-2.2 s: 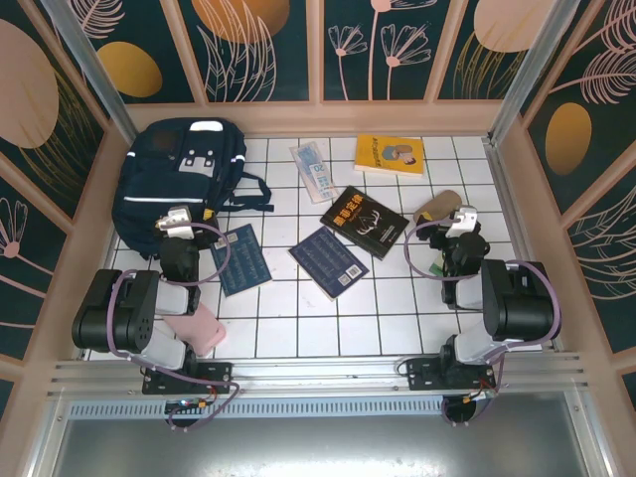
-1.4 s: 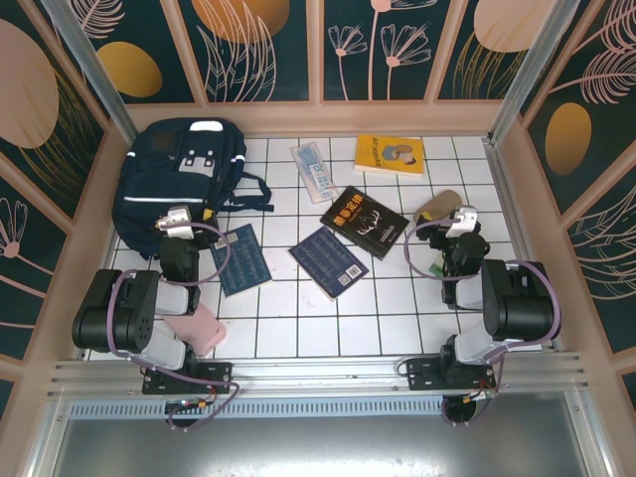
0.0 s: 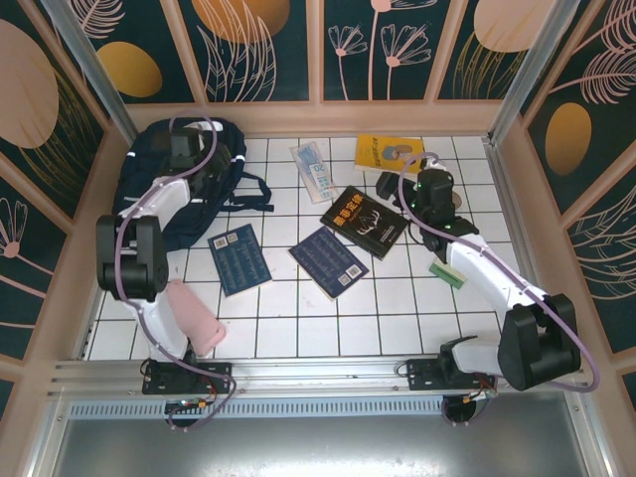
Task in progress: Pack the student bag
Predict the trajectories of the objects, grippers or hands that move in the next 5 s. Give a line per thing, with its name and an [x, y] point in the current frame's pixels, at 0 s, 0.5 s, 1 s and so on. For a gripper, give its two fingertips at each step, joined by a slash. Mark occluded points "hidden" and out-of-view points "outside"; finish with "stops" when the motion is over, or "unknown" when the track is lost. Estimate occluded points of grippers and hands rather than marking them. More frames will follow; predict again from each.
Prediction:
navy backpack: [180, 184] [179, 184] [180, 184] [193, 186] [209, 190] [214, 196] [214, 197] [219, 194] [238, 186] [253, 181] [254, 182]
left gripper: [221, 145]/[231, 155] [239, 149]/[248, 162] [243, 156]/[251, 170] [251, 158]/[257, 170] [261, 161]/[267, 171] [270, 184]/[274, 194] [269, 193]/[273, 204] [252, 224]/[256, 236] [247, 229]/[251, 242] [252, 221]/[256, 236] [255, 222]/[259, 237]
right gripper: [377, 185]/[384, 173] [364, 191]/[371, 180] [353, 197]/[358, 185] [340, 195]/[345, 182] [323, 185]/[328, 172] [288, 159]/[293, 145] [285, 170]/[290, 157] [289, 168]/[293, 158] [306, 170]/[310, 162] [319, 176]/[324, 166] [306, 194]/[312, 183]

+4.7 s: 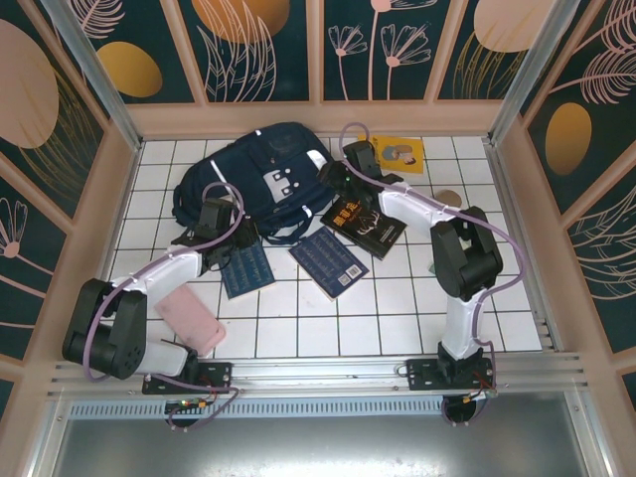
left gripper: [253, 222]/[257, 236] [256, 222]/[260, 237] [257, 222]/[261, 237] [262, 227]/[264, 242] [266, 227]/[268, 242] [269, 217]/[271, 232] [269, 217]/[271, 232] [264, 213]/[267, 228] [265, 214]/[268, 229] stops
right gripper: [319, 179]/[324, 167] [295, 208]/[302, 197] [289, 213]/[296, 201] [285, 206]/[292, 195] [279, 200]/[285, 192] stops

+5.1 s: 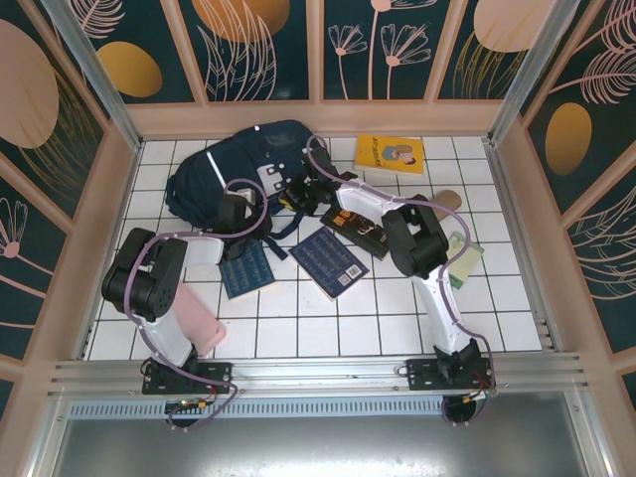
left gripper: [269, 217]/[271, 231] [267, 216]/[269, 230] [269, 217]/[271, 231] [268, 211]/[271, 227] [269, 214]/[272, 228] [270, 214]/[273, 227] [271, 213]/[273, 226] [269, 213]/[272, 226] [270, 212]/[272, 224] [265, 212]/[268, 221] [250, 213]/[253, 221]

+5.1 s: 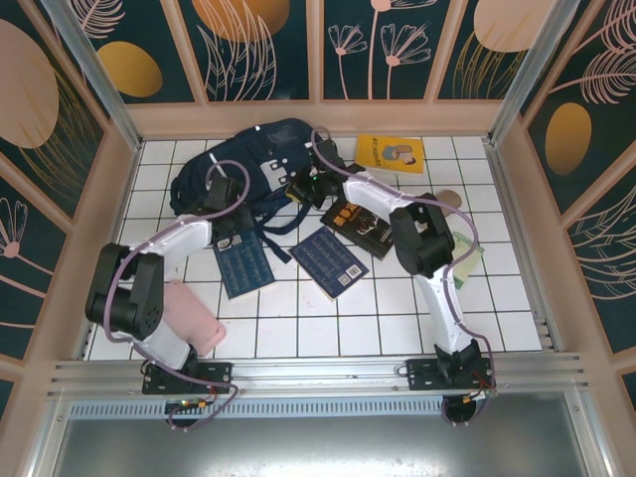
navy backpack: [249, 173] [274, 176] [282, 178] [289, 180] [296, 182] [293, 182] [289, 183] [303, 182] stops
black book with antler cover: [365, 222] [365, 222] [365, 222] [365, 222] [365, 222] [366, 222] [368, 223] [380, 224] stops
dark navy notebook: [328, 262] [328, 262] [328, 262] [328, 262] [328, 262] [328, 262] [329, 262] [344, 263] stops
left gripper: [247, 213]/[250, 221] [227, 221]/[230, 229] [239, 222]/[242, 231] [252, 223]/[254, 233] [264, 225]/[266, 236] [248, 215]/[250, 225] [232, 206]/[234, 215] [247, 215]/[251, 231] [259, 218]/[263, 234] [267, 206]/[270, 222] [273, 207]/[275, 222]
right gripper: [286, 194]/[291, 186] [317, 181]/[322, 173] [309, 194]/[314, 186] [301, 207]/[306, 199] [293, 220]/[298, 212] [308, 202]/[313, 194] [322, 185]/[327, 177] [349, 172]/[354, 163] [325, 189]/[331, 177] [299, 224]/[305, 211] [301, 232]/[307, 219]

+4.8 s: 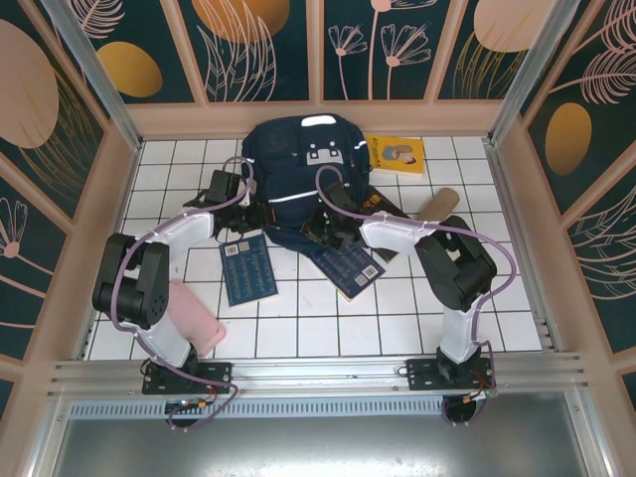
navy backpack: [304, 183] [304, 183] [304, 183] [304, 183] [304, 183] [304, 183] [304, 184] [306, 182] [308, 180] [309, 177] [275, 175]
left gripper: [271, 207]/[274, 222] [274, 209]/[276, 224] [275, 210]/[277, 225] [274, 214]/[277, 229] [274, 215]/[277, 229] [273, 215]/[276, 228] [277, 220]/[280, 232] [269, 211]/[272, 222] [262, 202]/[265, 213] [259, 190]/[262, 199] [227, 196]/[230, 204]
right gripper: [301, 232]/[307, 219] [300, 232]/[306, 219] [300, 232]/[306, 219] [298, 231]/[304, 218] [295, 230]/[301, 217] [292, 230]/[299, 218] [297, 231]/[303, 221] [306, 226]/[312, 217] [315, 221]/[320, 212] [325, 216]/[330, 208] [311, 203]/[316, 195]

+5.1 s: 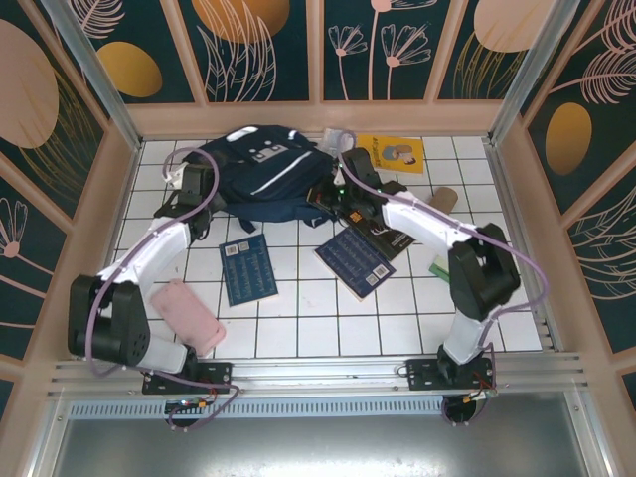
navy backpack: [266, 174] [236, 185] [248, 186] [252, 186] [249, 184] stops
black book with antler cover: [381, 224] [381, 224] [381, 224] [377, 224] [370, 224] [363, 224] [361, 225] [363, 224] [367, 222] [373, 218] [376, 218]
dark navy notebook: [355, 263] [355, 263] [355, 263] [347, 266] [334, 270] [321, 275] [316, 276] stops
left gripper: [220, 198]/[223, 206] [215, 228]/[218, 236] [230, 210]/[237, 223] [255, 204]/[262, 218] [287, 205]/[292, 220] [318, 207]/[322, 221] [332, 213]/[335, 226] [337, 214]/[339, 226] [345, 207]/[347, 219] [353, 198]/[357, 210] [356, 198]/[360, 210]
right gripper: [307, 200]/[312, 192] [305, 206]/[309, 197] [331, 200]/[336, 188] [348, 202]/[353, 188] [358, 209]/[363, 195] [369, 217]/[374, 202] [373, 223]/[377, 208] [374, 225]/[378, 212] [376, 227]/[381, 213] stops

